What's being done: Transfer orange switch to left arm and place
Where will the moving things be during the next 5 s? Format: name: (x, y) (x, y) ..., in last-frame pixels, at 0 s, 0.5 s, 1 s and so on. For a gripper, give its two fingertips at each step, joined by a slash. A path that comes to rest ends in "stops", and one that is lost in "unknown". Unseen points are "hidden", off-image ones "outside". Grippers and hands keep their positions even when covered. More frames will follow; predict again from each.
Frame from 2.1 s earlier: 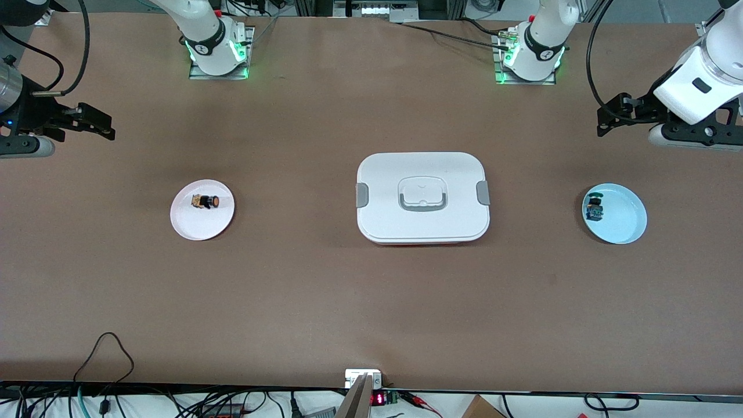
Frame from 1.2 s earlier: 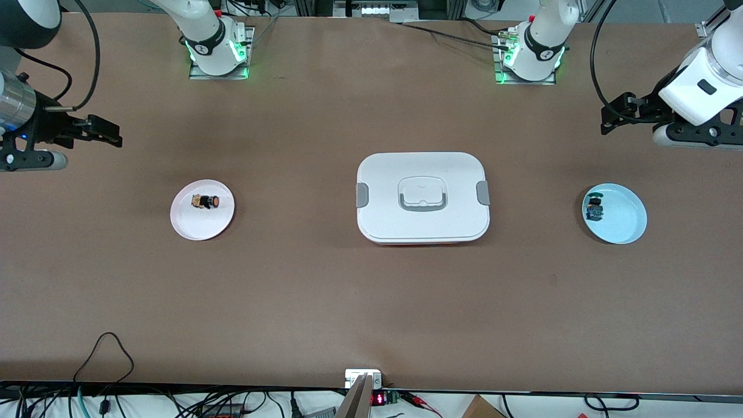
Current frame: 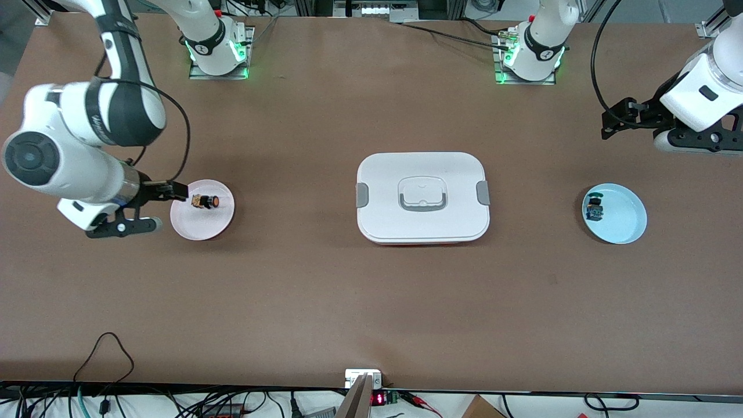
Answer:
robot's right gripper: (142, 201)/(181, 197) (163, 206)/(196, 204) (174, 208)/(205, 208) (179, 208)/(209, 209) (185, 206)/(215, 206) (186, 204)/(215, 204) (187, 201)/(216, 202) (189, 200)/(218, 201) (192, 200)/(218, 201) stops

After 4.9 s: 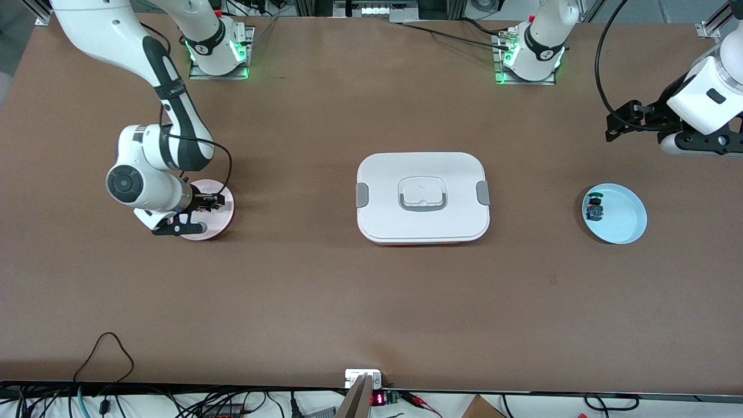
orange and black switch: (209, 202) (209, 203) (209, 204) (226, 193) (257, 173) (289, 152) (324, 138) (364, 131) (394, 126) (402, 129) (408, 137)
robot's left gripper: (609, 137)/(656, 140) (609, 137)/(656, 140) (609, 137)/(656, 140) (611, 137)/(658, 140) (607, 130)/(651, 133) (588, 135)/(624, 137) (568, 133)/(588, 137) (531, 134)/(531, 140) (476, 128)/(479, 137) (438, 132)/(441, 140) (424, 134)/(430, 143)
robot's right gripper: (196, 204)/(218, 203) (182, 209)/(207, 207) (190, 214)/(216, 208) (213, 206)/(236, 192) (247, 193)/(264, 167) (286, 171)/(290, 137) (333, 157)/(328, 121) (376, 151)/(371, 115) (408, 140)/(403, 104) (413, 146)/(408, 109) (419, 154)/(417, 117)

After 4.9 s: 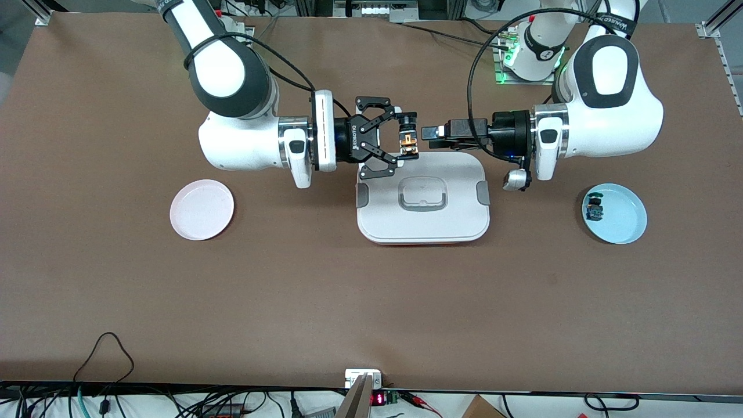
orange and black switch: (407, 137) (410, 137) (411, 136) (411, 136) (411, 136) (411, 136) (415, 138) (448, 148) (478, 157) hidden (627, 207)
robot's left gripper: (424, 134)/(430, 142) (424, 136)/(429, 145) (419, 138)/(425, 147) (415, 139)/(419, 146) (410, 141)/(412, 145) (410, 141)/(412, 145) (413, 142)/(414, 147) (429, 150)/(434, 156) (499, 165)/(509, 175) (568, 183)/(577, 196) (614, 195)/(618, 209)
robot's right gripper: (419, 154)/(417, 117) (419, 156)/(418, 119) (421, 154)/(420, 117) (422, 153)/(421, 117) (421, 155)/(420, 118) (421, 155)/(420, 118) (416, 163)/(414, 114) (390, 176)/(391, 127) (331, 194)/(330, 148) (297, 198)/(300, 158) (248, 198)/(261, 170)

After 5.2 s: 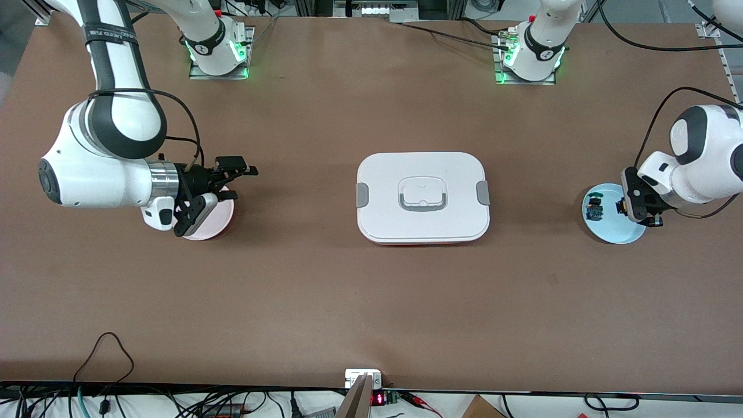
robot's left gripper: (626, 200)/(629, 214) (624, 208)/(626, 221) (617, 207)/(619, 220) (626, 190)/(630, 220) (667, 162)/(679, 196) (637, 145)/(670, 164) (602, 156)/(642, 164) (606, 175)/(651, 178) (637, 172)/(682, 168) (626, 165)/(674, 163) (632, 166)/(678, 164)
robot's right gripper: (235, 193)/(254, 172) (182, 184)/(213, 171) (127, 181)/(167, 170) (83, 173)/(127, 173) (75, 178)/(119, 177) (79, 175)/(123, 174) (69, 169)/(115, 169) (64, 156)/(110, 155) stops

